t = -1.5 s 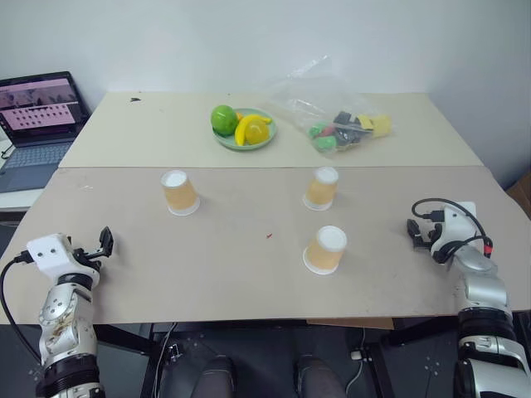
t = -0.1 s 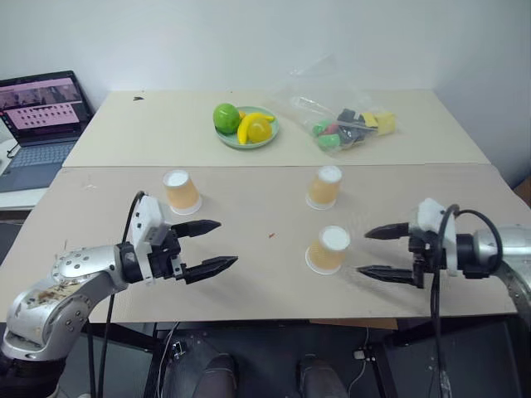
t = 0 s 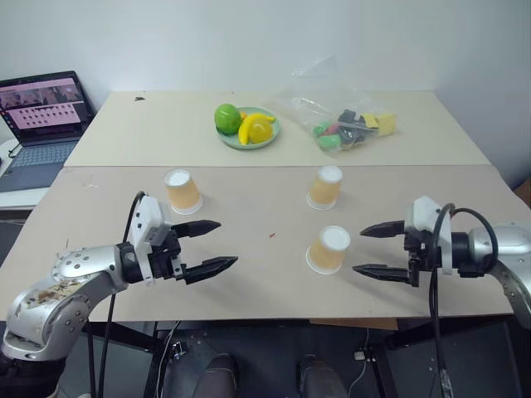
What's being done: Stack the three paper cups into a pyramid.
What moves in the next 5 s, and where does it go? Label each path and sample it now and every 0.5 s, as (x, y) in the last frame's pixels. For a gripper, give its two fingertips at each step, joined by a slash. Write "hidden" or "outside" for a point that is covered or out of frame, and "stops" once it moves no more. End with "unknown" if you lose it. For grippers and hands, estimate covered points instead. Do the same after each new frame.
orange paper cup: (329, 250) (327, 249) (325, 248) (315, 243) (266, 219) (242, 223) stops
left gripper: (222, 224)/(238, 258) (220, 222)/(237, 256) (219, 221)/(237, 255) (217, 219)/(236, 253) (216, 222)/(234, 255) (206, 230)/(227, 262) (205, 231)/(228, 263) (206, 227)/(231, 259) (209, 226)/(233, 257) (207, 225)/(231, 256) (203, 224)/(229, 253)
right gripper: (352, 268)/(359, 234) (338, 260)/(345, 229) (324, 252)/(331, 224) (306, 242)/(311, 216) (257, 219)/(259, 191) (231, 223)/(232, 197) (232, 224)/(234, 193) (263, 216)/(265, 182) (316, 202)/(335, 185) (320, 195)/(343, 183) (303, 186)/(327, 174)

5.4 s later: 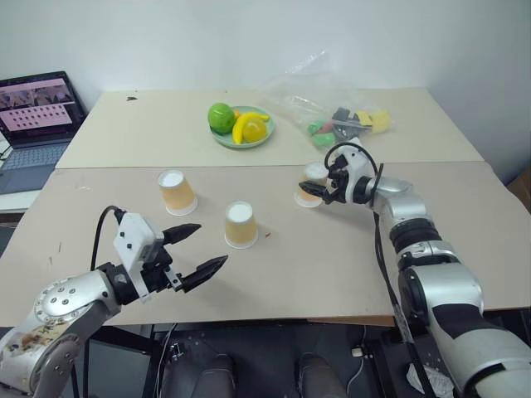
orange paper cup: (312, 185) (306, 184) (289, 211) (276, 226) (267, 226) (266, 223) (266, 228) (269, 229) (274, 229) stops
orange paper cup: (177, 193) (177, 193) (177, 193) (177, 193) (172, 195) (172, 195) (172, 195) (176, 194) (183, 191) (185, 190) (189, 190)
left gripper: (202, 226)/(228, 255) (203, 227)/(229, 257) (205, 227)/(231, 258) (204, 226)/(231, 257) (202, 227)/(230, 258) (202, 227)/(230, 258) (202, 227)/(230, 258) (162, 224)/(197, 240) (127, 212)/(168, 216) (152, 183)/(186, 190) (173, 181)/(206, 188)
right gripper: (298, 184)/(320, 172) (296, 184)/(314, 171) (282, 214)/(292, 195) (270, 231)/(277, 207) (261, 231)/(267, 206) (260, 231)/(268, 199) (259, 228)/(265, 197) (278, 222)/(288, 192) (302, 216)/(318, 187) (313, 212)/(333, 183) (315, 210)/(336, 182)

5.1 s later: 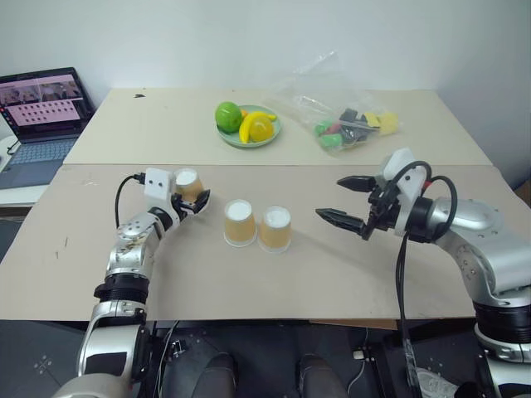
orange paper cup: (190, 190) (191, 156) (205, 132) (232, 169) (250, 190) (246, 196) (246, 195) (245, 195) (246, 192) (244, 190) (247, 187)
left gripper: (177, 182)/(210, 189) (177, 148)/(207, 156) (198, 126)/(220, 135) (236, 162)/(244, 179) (256, 182)/(261, 201) (253, 182)/(259, 208) (252, 182)/(259, 207) (265, 170)/(265, 192) (263, 170)/(264, 189) (260, 171)/(261, 186) (266, 170)/(266, 186)
right gripper: (315, 210)/(336, 182) (315, 215)/(337, 188) (317, 223)/(340, 200) (321, 229)/(347, 208) (325, 231)/(353, 211) (329, 228)/(357, 209) (327, 229)/(355, 210) (324, 231)/(350, 212) stops

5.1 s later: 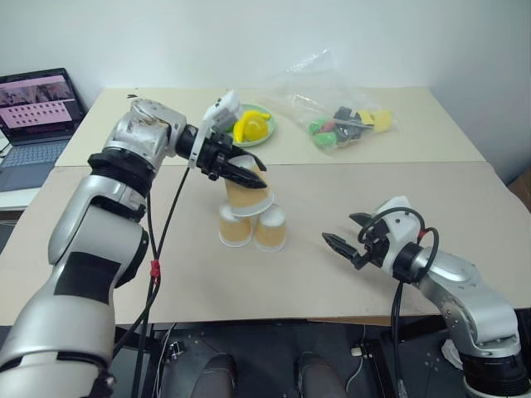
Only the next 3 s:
orange paper cup: (248, 186) (247, 187) (246, 188) (248, 189) (246, 191) (246, 194) (246, 197)
left gripper: (267, 170)/(268, 186) (267, 173)/(267, 190) (267, 175)/(266, 192) (269, 177)/(267, 196) (268, 177)/(265, 197) (268, 164)/(265, 189) (269, 151)/(265, 182)

